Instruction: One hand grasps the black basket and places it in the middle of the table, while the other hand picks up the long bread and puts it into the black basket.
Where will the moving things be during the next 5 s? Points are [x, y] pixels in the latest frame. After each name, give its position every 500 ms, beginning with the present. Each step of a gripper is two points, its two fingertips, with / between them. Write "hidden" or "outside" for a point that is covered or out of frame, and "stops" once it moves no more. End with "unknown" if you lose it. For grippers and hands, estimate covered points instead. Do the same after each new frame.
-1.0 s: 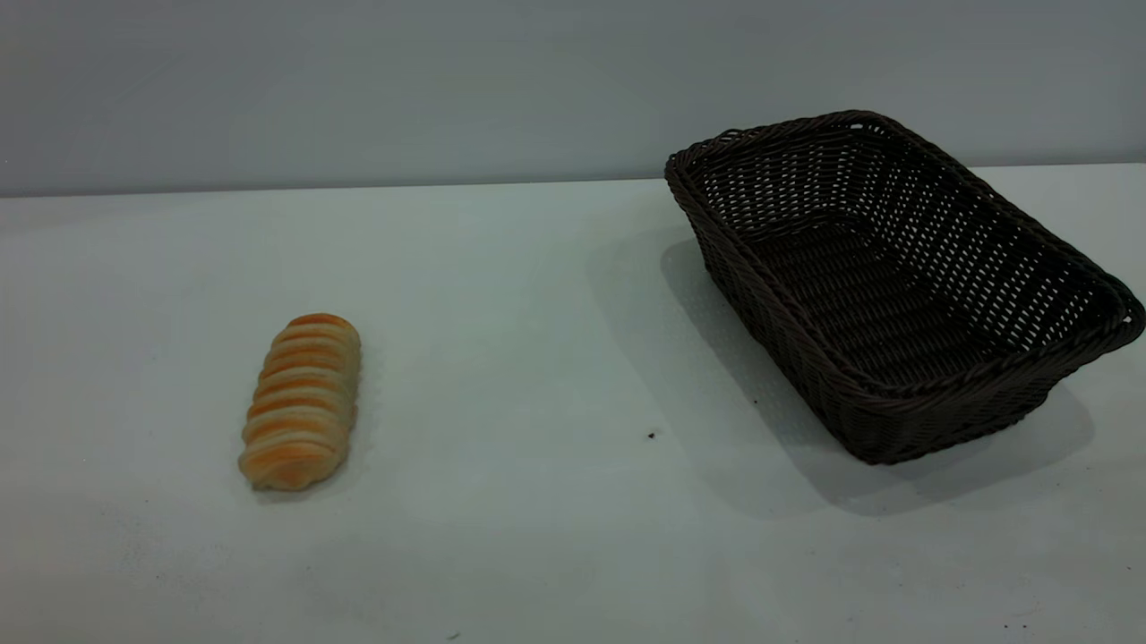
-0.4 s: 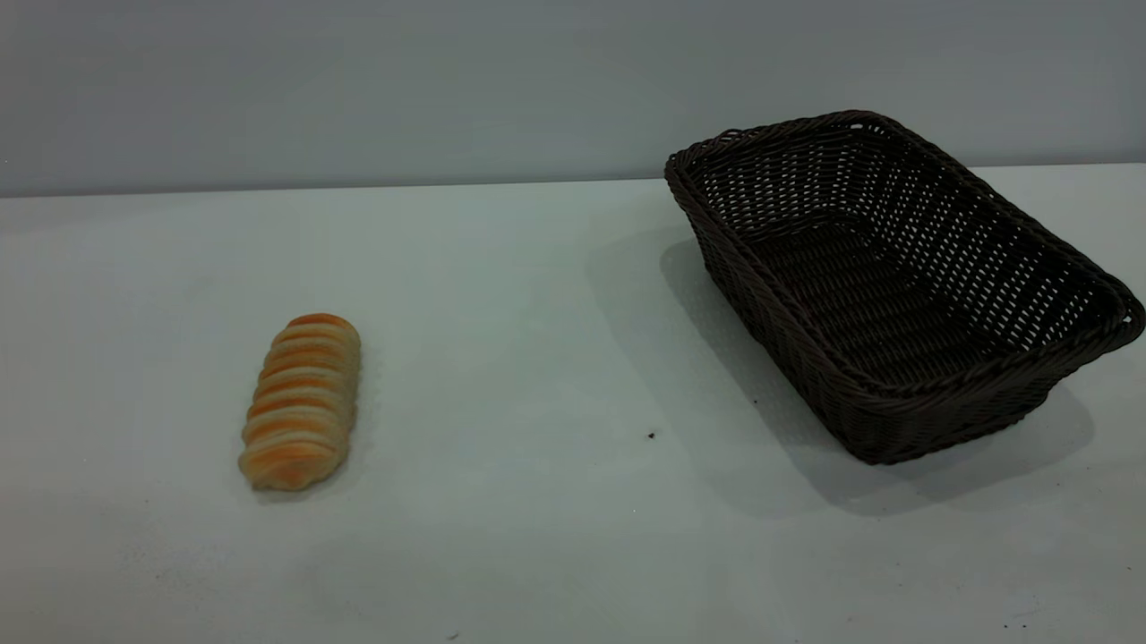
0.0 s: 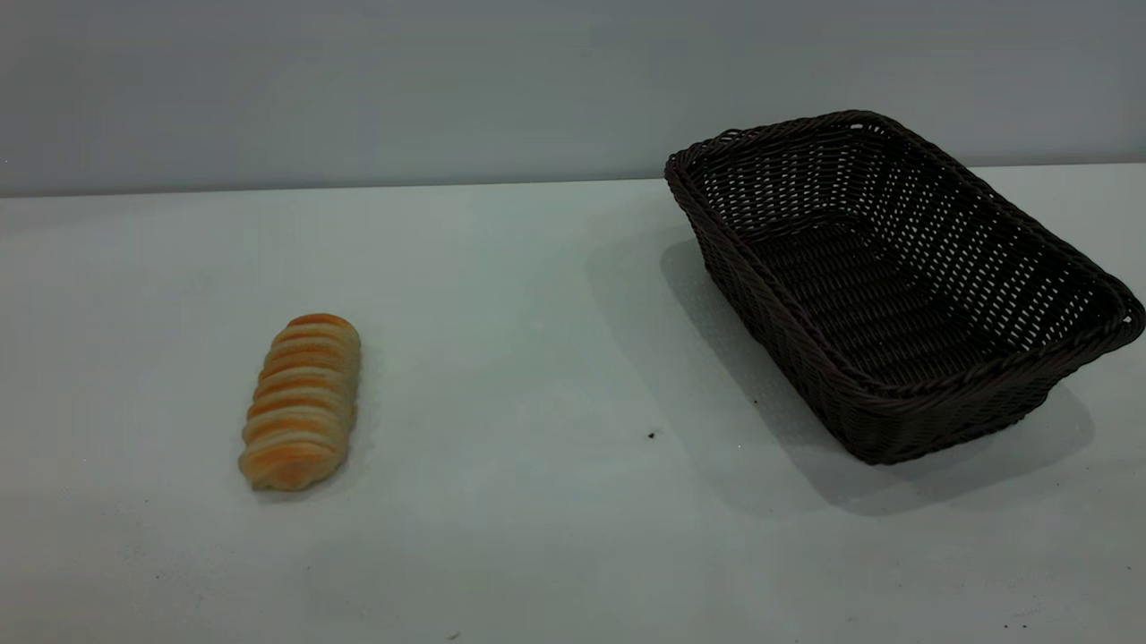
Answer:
black wicker basket: [895, 286] [895, 286] [895, 286] [895, 286] [895, 286] [895, 286] [850, 269] [730, 285] [654, 326] [648, 345] [648, 345]
robot's left gripper: outside outside outside outside outside outside outside outside outside outside/[12, 112] [174, 305]/[253, 308]
robot's right gripper: outside outside outside [1083, 241]/outside [939, 331]/[1007, 419] [937, 382]/[982, 456] [945, 401]/[952, 413] [861, 307]/[872, 314] [852, 369]/[862, 373] [831, 359]/[861, 370] [918, 52]/[984, 68]

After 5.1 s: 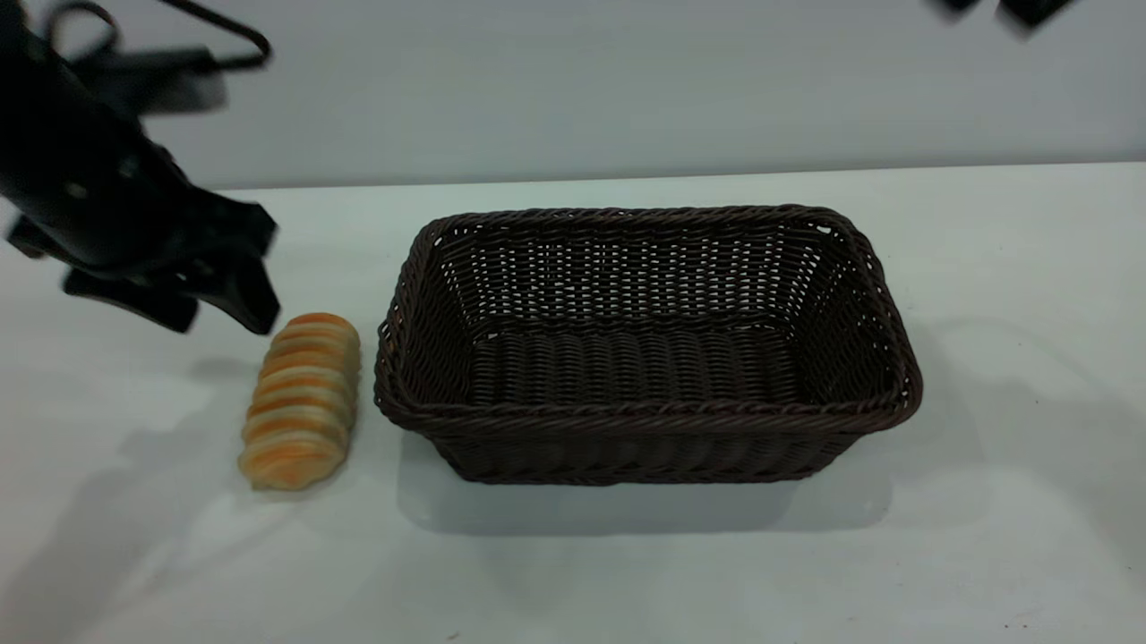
long ridged bread: [301, 401] [291, 384] [282, 367] [392, 171] [558, 253] [624, 363] stops
robot's left gripper: [192, 317]/[269, 319] [256, 414]/[326, 411] [284, 404]/[296, 403] [293, 129]/[305, 131] [588, 279]/[600, 285] [543, 238]/[613, 269] outside outside outside outside outside

